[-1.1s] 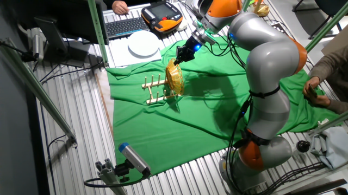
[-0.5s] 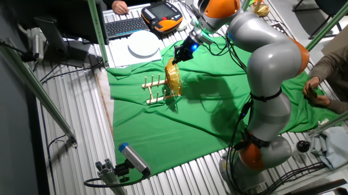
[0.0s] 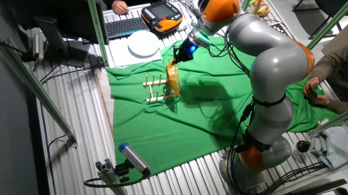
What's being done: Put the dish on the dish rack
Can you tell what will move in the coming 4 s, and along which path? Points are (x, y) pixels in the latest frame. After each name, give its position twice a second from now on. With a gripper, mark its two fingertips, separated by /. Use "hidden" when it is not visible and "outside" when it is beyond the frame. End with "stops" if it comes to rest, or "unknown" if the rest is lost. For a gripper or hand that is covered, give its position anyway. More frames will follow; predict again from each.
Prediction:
amber translucent dish: (173, 77) (173, 77) (175, 77) (177, 76) (178, 76) (180, 78) (182, 79) stops
gripper: (174, 63)/(174, 64) (174, 63)/(174, 64) (174, 63)/(174, 64) (179, 61)/(180, 61) (180, 62)/(181, 62) (179, 62)/(183, 63) (179, 61)/(185, 63) (180, 60)/(181, 61) (182, 59)/(182, 59)

